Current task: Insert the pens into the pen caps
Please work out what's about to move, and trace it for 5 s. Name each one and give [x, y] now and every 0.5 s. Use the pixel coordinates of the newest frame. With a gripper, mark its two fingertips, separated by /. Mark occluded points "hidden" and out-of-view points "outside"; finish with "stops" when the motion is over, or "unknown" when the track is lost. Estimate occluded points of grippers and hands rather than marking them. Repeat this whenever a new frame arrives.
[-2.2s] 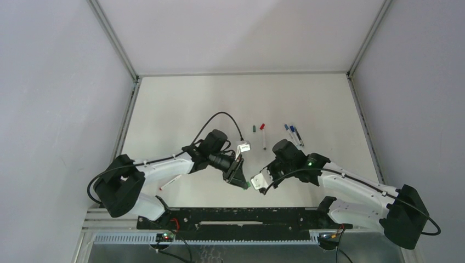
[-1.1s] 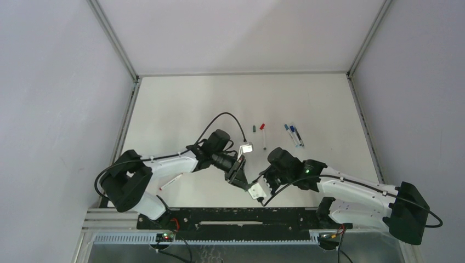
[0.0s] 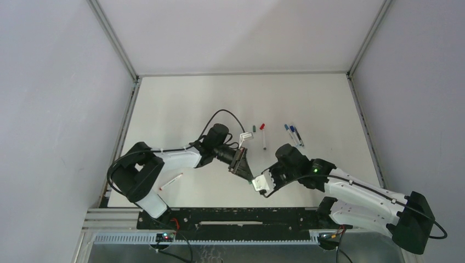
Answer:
black highlighter with green cap: [258, 179] [254, 179] [254, 173] [258, 160] [263, 148] [264, 148] [264, 148] [264, 148] [265, 148] [267, 145] [275, 146]
robot's left gripper: [254, 180]/[255, 181] [257, 170]/[258, 171] [243, 145]/[247, 152] [225, 133]/[231, 148] [240, 135]/[246, 149] [250, 132]/[254, 141] [253, 133]/[256, 140] [256, 137]/[258, 142] [257, 137]/[258, 139] [260, 134]/[261, 135] [270, 138]/[271, 139]
robot's right gripper: [265, 175]/[264, 173] [260, 180]/[259, 177] [259, 175]/[258, 173] [262, 164]/[262, 162] [263, 160]/[263, 158] [263, 160]/[263, 158] [263, 160]/[263, 158] [263, 160]/[263, 158] [263, 159]/[262, 157] [265, 154]/[265, 152] [271, 159]/[270, 157]

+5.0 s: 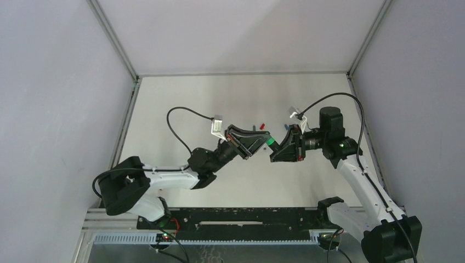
black highlighter with green cap: [275, 146] [275, 145] [274, 144] [272, 147] [269, 139] [269, 140] [269, 141] [269, 134] [276, 130] [281, 133] [284, 135]
robot's left gripper: [270, 136]/[270, 138] [272, 138]/[272, 140] [271, 136]/[272, 137] [270, 140]/[271, 141] [263, 156]/[267, 162] [244, 161]/[249, 173] [239, 156]/[247, 167] [236, 155]/[245, 166] [234, 156]/[243, 166] stops
robot's right gripper: [270, 158]/[270, 156] [271, 156]/[271, 154] [270, 154]/[270, 153] [270, 158]/[270, 156] [267, 149]/[267, 147] [269, 152]/[269, 149] [269, 152]/[269, 149] [269, 146]/[270, 144] [276, 139]/[277, 138] [283, 142]/[285, 141] [286, 144]/[289, 143]

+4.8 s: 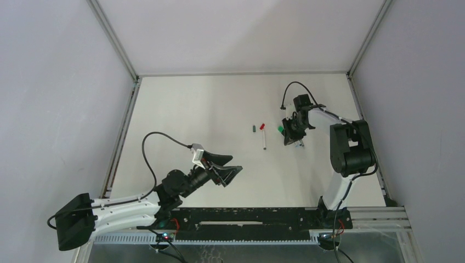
robot's left gripper: [232, 156]/[241, 166] [231, 156]/[240, 165] [231, 155]/[240, 165] [231, 155]/[240, 165] [227, 153]/[238, 162] [222, 154]/[233, 160] stops
robot's right gripper: [286, 143]/[288, 143] [285, 143]/[290, 142] [286, 141]/[291, 140] [288, 125]/[292, 124] [281, 120]/[293, 110] [259, 137]/[269, 132] [263, 141]/[272, 139] [264, 141]/[269, 140] [264, 141]/[267, 140] [266, 140]/[269, 140] [268, 141]/[269, 141]

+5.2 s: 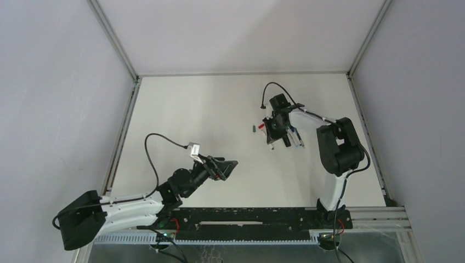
white pen with green tip: [268, 139] [265, 133] [259, 134] [257, 136] [255, 138] [257, 136] [260, 133] [261, 132] [261, 132] [264, 133] [274, 128]
robot's left gripper: [224, 158]/[236, 161] [232, 154]/[243, 154] [239, 141]/[248, 140] [248, 134]/[253, 133] [253, 132]/[253, 132] [253, 126]/[253, 126] [257, 124]/[257, 124] [258, 125]/[258, 125] [258, 124]/[258, 124] [256, 125]/[258, 124] [238, 135]/[247, 134]
robot's right gripper: [269, 142]/[270, 141] [267, 135]/[268, 134] [261, 137]/[261, 136] [257, 141]/[257, 140] [256, 142]/[257, 141] [258, 145]/[260, 138] [256, 141]/[257, 137] [256, 139]/[257, 137] [256, 139]/[257, 137] [261, 139]/[261, 139] [271, 133]/[271, 133]

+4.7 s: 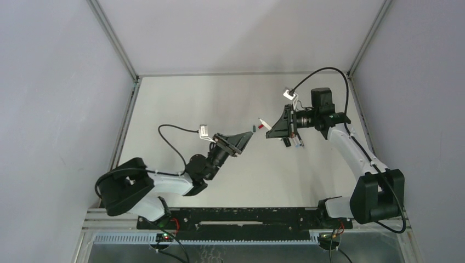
white pen with green tip: [270, 129] [277, 126] [281, 124] stops
small dark green pen cap: [254, 129] hidden hidden [254, 129] [254, 129] [247, 136] hidden [231, 170] stops
robot's left gripper: [247, 133]/[250, 132] [239, 128]/[249, 127] [254, 127]/[259, 127] [252, 127]/[256, 126] [253, 128]/[256, 128] [251, 132]/[252, 132] [232, 169]/[232, 169] [232, 169]/[236, 170] [233, 169]/[236, 170] stops
robot's right gripper: [267, 135]/[267, 135] [274, 132]/[274, 131] [277, 130]/[278, 129] stops

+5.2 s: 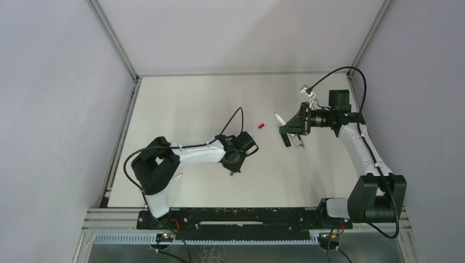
white pen with green tip: [285, 124] [284, 126] [274, 134] [265, 141] [262, 140] [260, 140] [260, 140] [260, 140] [259, 139] [261, 140] [263, 140]
small dark green pen cap: [232, 173] hidden [236, 142] [238, 129] [241, 126] [244, 126] [246, 127] [246, 127] [248, 128] [251, 129] [254, 129]
robot's left gripper: [233, 171]/[235, 172] [231, 163]/[232, 163] [234, 138]/[235, 138] [235, 124]/[236, 124] [238, 121]/[238, 121] [240, 122]/[240, 122] [242, 123]/[242, 123] [241, 122]/[241, 122] [244, 124]/[244, 124] [247, 126]/[247, 126] [251, 126]/[251, 126]
robot's right gripper: [281, 130]/[281, 129] [280, 131]/[280, 130] [270, 138]/[270, 138] [259, 147]/[259, 146] stops

